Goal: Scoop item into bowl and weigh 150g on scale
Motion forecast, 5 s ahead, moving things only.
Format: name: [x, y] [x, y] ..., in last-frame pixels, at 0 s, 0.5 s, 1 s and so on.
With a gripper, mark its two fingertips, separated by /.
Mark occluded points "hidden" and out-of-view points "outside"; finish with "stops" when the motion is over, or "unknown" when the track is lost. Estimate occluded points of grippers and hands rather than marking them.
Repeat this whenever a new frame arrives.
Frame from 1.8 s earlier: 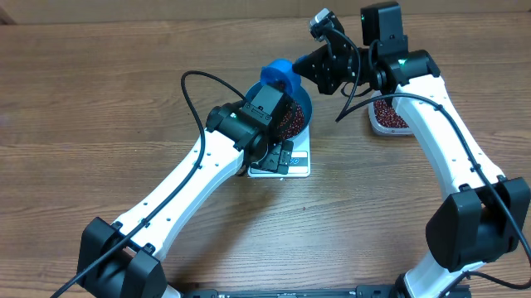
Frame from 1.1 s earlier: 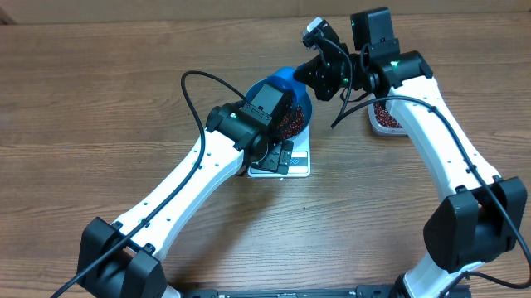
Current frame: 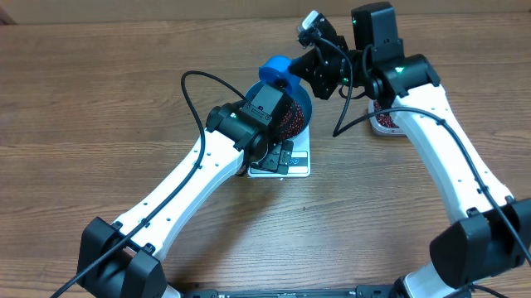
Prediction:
blue measuring scoop: [285, 71] [285, 76] [285, 73] [284, 74] [296, 72] [347, 74] [416, 85] [430, 101] [416, 96] [421, 95] [417, 97]
robot's right gripper: [292, 68]/[292, 68] [291, 76]/[291, 76] [290, 71]/[290, 71] [290, 71]/[290, 71] [301, 66]/[301, 66] [353, 58]/[353, 58] [435, 76]/[435, 76] [441, 88]/[441, 88] [413, 81]/[413, 81] [416, 80]/[416, 80] [436, 82]/[436, 82]

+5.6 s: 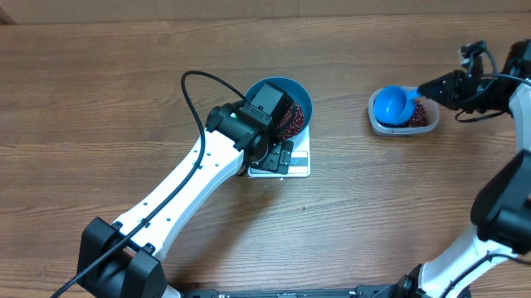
robot's left gripper: [239, 153]/[280, 160] [239, 153]/[281, 160] [239, 153]/[281, 160] [239, 153]/[281, 160] [239, 153]/[280, 160] [246, 143]/[287, 149] [249, 139]/[291, 147] [204, 50]/[250, 46] [160, 50]/[201, 39] [165, 50]/[205, 39] [165, 50]/[206, 39]
robot's right gripper: [421, 89]/[421, 89] [413, 88]/[427, 96] [417, 84]/[442, 94] [436, 89]/[468, 105] stops

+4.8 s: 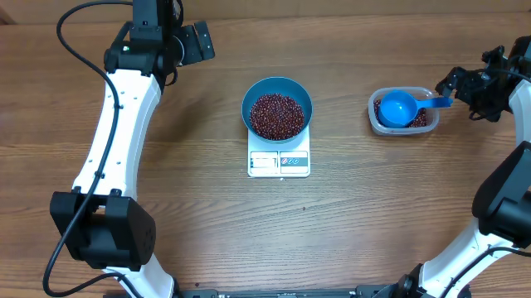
robot's left gripper: [165, 50]/[206, 39] [166, 50]/[206, 39] [163, 59]/[204, 47] [124, 71]/[176, 62] [145, 98]/[188, 91] [158, 147]/[195, 138] [156, 169]/[192, 160] [151, 192]/[187, 180] [137, 181]/[179, 174] [133, 176]/[179, 173] [134, 176]/[179, 173]

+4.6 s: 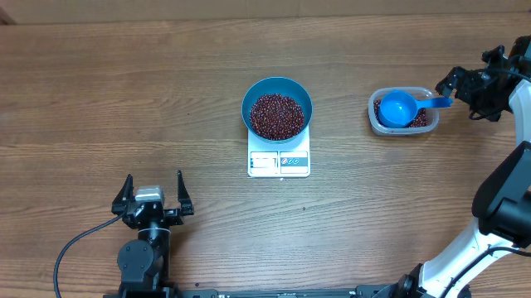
robot's right gripper: [438, 89]/[471, 106] [438, 89]/[471, 106] [438, 89]/[471, 106] [438, 89]/[471, 106] [443, 56]/[483, 69] [453, 38]/[511, 41] [413, 68]/[463, 69] [371, 115]/[409, 108] [358, 152]/[392, 143] [358, 175]/[393, 167] [363, 180]/[400, 173]

